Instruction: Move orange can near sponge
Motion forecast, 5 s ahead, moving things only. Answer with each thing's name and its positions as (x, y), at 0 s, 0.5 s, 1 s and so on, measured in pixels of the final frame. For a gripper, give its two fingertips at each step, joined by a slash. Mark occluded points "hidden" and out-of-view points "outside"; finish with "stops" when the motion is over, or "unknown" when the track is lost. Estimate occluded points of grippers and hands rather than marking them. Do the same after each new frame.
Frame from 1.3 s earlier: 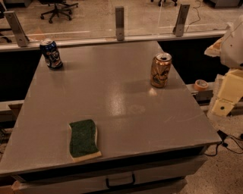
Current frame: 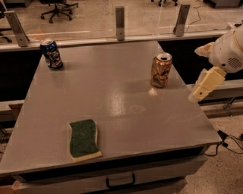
orange can: (161, 70) (161, 70) (161, 70) (161, 69) (161, 66) (162, 63) (163, 59) (143, 72) (115, 86) (104, 93) (101, 100)
white gripper with yellow fingers: (192, 99)/(195, 51) (175, 93)/(182, 51) (163, 87)/(172, 50) (156, 80)/(163, 55) (154, 73)/(159, 58) (155, 70)/(161, 55) (156, 66)/(162, 51) (137, 79)/(143, 62) (110, 94)/(115, 74) (99, 103)/(104, 81) (96, 110)/(100, 86)

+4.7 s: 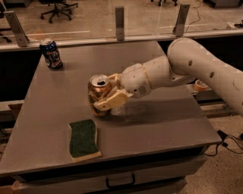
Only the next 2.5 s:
orange can: (100, 95) (101, 101) (101, 102) stops
white gripper with yellow fingers: (95, 106)/(100, 83) (96, 111)/(100, 87) (102, 119)/(101, 87) (110, 124)/(104, 82) (120, 118)/(112, 71) (143, 80)/(146, 27)

